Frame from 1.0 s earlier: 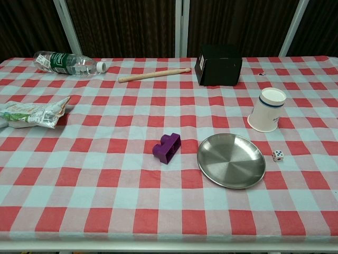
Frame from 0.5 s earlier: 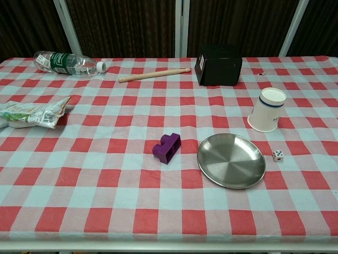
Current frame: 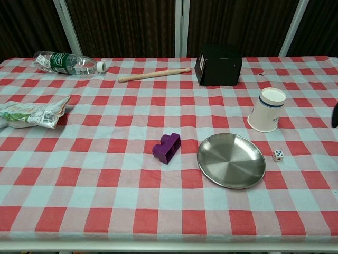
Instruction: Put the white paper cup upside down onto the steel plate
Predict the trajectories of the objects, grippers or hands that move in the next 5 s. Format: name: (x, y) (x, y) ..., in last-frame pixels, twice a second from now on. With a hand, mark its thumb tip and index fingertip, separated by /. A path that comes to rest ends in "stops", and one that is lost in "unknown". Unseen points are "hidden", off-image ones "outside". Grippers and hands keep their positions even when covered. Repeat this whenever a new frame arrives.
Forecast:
white die: (278, 156) (278, 156) (277, 156) (271, 155) (245, 151) (244, 154) (244, 156) (244, 156) (244, 156) hidden hidden
white paper cup: (267, 111) (267, 111) (267, 111) (267, 111) (267, 111) (267, 111) (267, 111) (266, 110) (263, 113) (249, 128) (239, 142)
five-fingered robot hand: (337, 148)/(334, 126) (294, 158)/(283, 144) (284, 159)/(275, 148) (276, 157)/(269, 149) (251, 153)/(243, 144) (277, 105)/(270, 90) (296, 101)/(282, 66) (282, 111)/(272, 87) (273, 114)/(263, 91) (262, 130)/(247, 105) (253, 145)/(235, 120)

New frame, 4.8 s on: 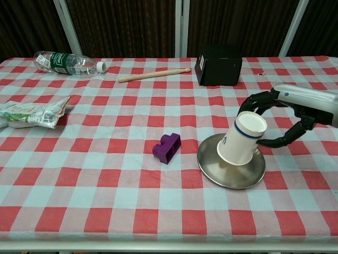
white paper cup: (242, 139) (234, 147) (228, 151) (230, 150) (231, 146) (233, 141) (233, 141) (231, 146) (238, 131) (256, 110) (261, 109)
five-fingered robot hand: (257, 142)/(238, 116) (248, 150)/(229, 125) (243, 153)/(223, 129) (245, 153)/(224, 128) (245, 148)/(225, 124) (247, 144)/(228, 120) (247, 143)/(228, 119) (245, 149)/(225, 125) (252, 135)/(233, 111) (268, 113)/(255, 90) (301, 97)/(293, 67)

